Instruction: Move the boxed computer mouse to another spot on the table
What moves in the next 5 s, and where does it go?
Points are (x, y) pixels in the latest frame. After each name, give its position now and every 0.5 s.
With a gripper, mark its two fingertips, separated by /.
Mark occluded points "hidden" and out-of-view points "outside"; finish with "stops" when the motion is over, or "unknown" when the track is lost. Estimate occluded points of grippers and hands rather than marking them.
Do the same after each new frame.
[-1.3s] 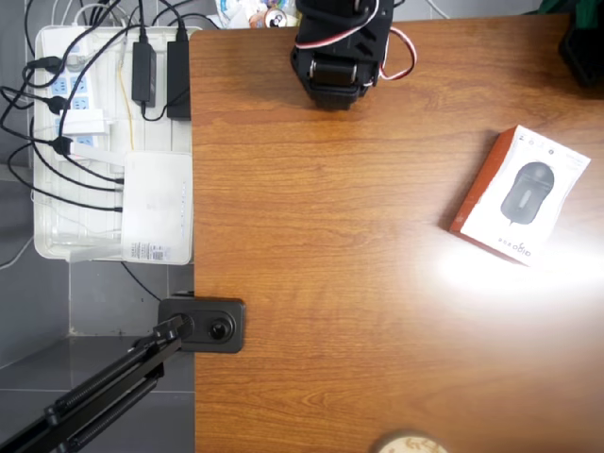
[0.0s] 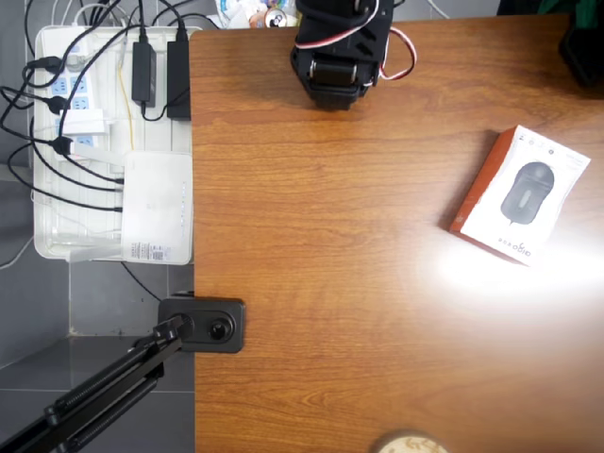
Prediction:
black robot gripper: (328, 100)/(338, 102) (328, 100)/(338, 102) (328, 100)/(338, 102) (328, 100)/(338, 102) outside outside outside (487, 168)/(519, 186) (460, 135)/(534, 179) (480, 161)/(550, 198) (484, 161)/(553, 198)

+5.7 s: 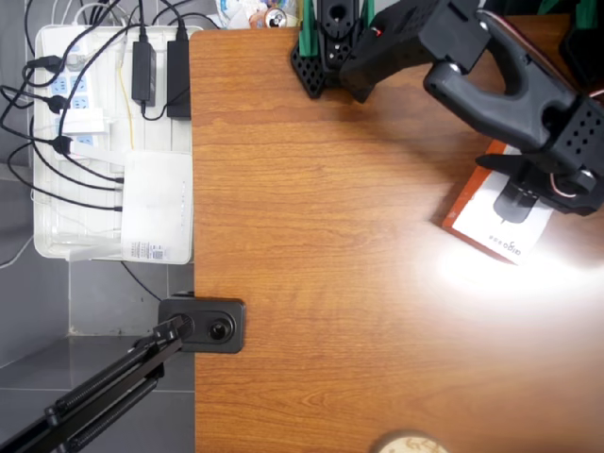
boxed computer mouse: (512, 193) (496, 199) (430, 205) (374, 207) (317, 210) (261, 212) (257, 237) (256, 246) stops
black robot gripper: (477, 160)/(545, 196) (475, 161)/(536, 207) (423, 166)/(465, 224) (371, 173)/(392, 230) (319, 180)/(319, 236) (267, 187)/(246, 243) (263, 227)/(248, 280) (274, 252)/(272, 273) (318, 176)/(329, 180) (326, 102)/(336, 104) (326, 102)/(335, 104)

